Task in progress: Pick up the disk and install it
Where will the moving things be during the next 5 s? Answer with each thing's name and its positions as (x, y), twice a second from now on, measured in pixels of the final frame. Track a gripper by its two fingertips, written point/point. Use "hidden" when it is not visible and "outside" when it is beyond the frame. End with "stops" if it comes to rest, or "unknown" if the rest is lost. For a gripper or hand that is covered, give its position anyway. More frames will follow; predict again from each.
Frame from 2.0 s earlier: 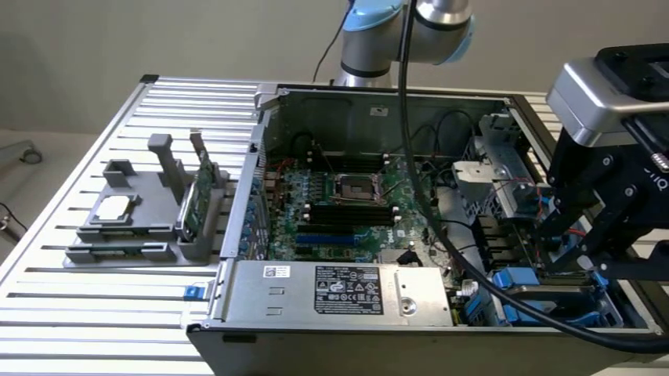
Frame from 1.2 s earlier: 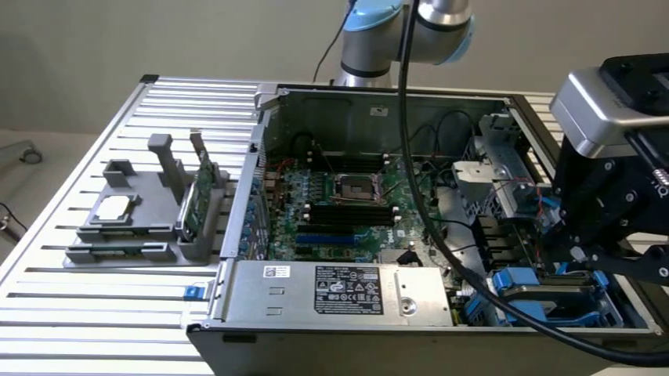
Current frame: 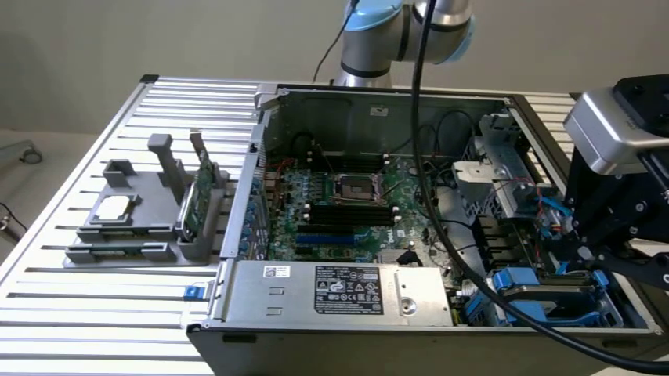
gripper: (559, 258)/(559, 259) (560, 262)/(560, 262) (557, 266)/(557, 267) (554, 271)/(554, 271) (551, 275)/(552, 276) (550, 279)/(550, 280) (547, 283)/(548, 284) (544, 287)/(545, 288) (543, 289)/(543, 290) (542, 289)/(543, 290) (547, 284)/(547, 285)

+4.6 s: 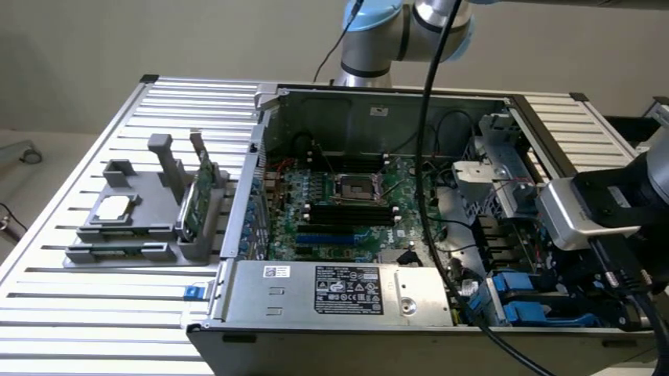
gripper: (543, 289)/(543, 289) (548, 283)/(548, 284) (557, 274)/(557, 274) (569, 262)/(569, 263) (582, 250)/(582, 250) (585, 246)/(586, 247) (585, 246)/(586, 247) (586, 246)/(586, 247) (587, 246)/(587, 247) stops

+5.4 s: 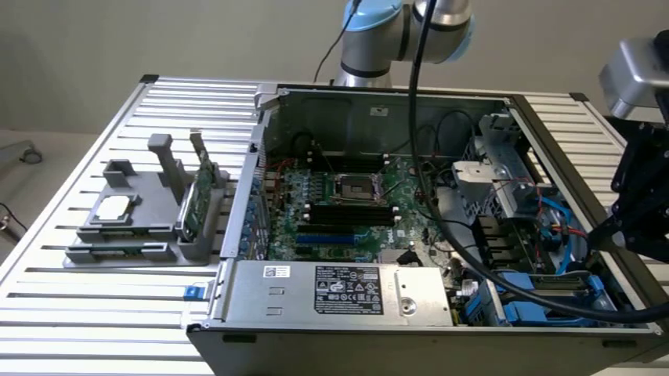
gripper: (594, 249)/(594, 250) (596, 251)/(596, 251) (597, 253)/(597, 254) (598, 256)/(598, 257) (600, 257)/(600, 257) (604, 257)/(604, 258) (607, 257)/(607, 258) (610, 258)/(610, 258) (613, 262)/(613, 263) (607, 266)/(607, 266) (599, 267)/(599, 267)

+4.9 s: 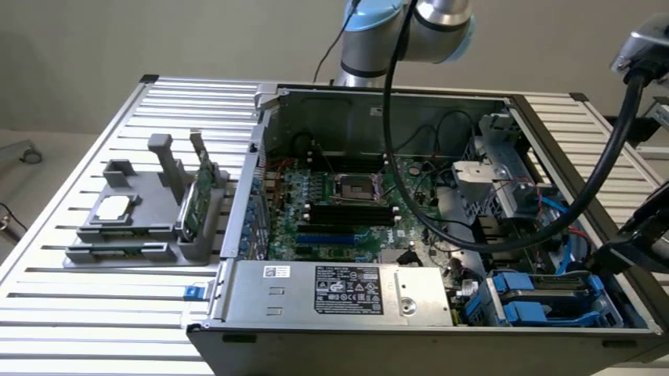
gripper: (600, 267)/(600, 267) (593, 267)/(593, 268) stops

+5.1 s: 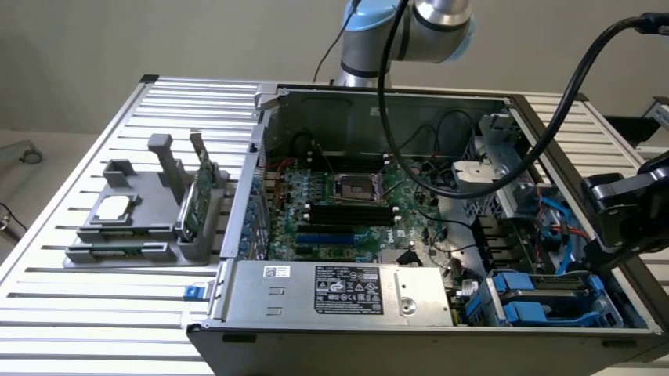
gripper: (589, 264)/(588, 264) (589, 264)/(589, 264) (589, 264)/(589, 264) (589, 264)/(589, 264) (596, 264)/(581, 264) (602, 266)/(573, 265) (597, 271)/(568, 270) (594, 275)/(566, 273) (592, 279)/(563, 275) (590, 283)/(561, 276) (588, 283)/(559, 274)

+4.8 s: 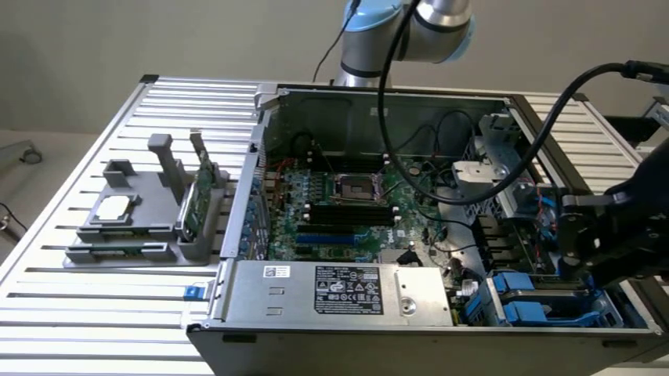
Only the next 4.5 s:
gripper: (589, 283)/(559, 276) (587, 281)/(558, 272) (585, 277)/(557, 267) (585, 272)/(557, 262) (585, 268)/(557, 257) (585, 265)/(557, 253) (585, 264)/(558, 251) (586, 264)/(560, 250) stops

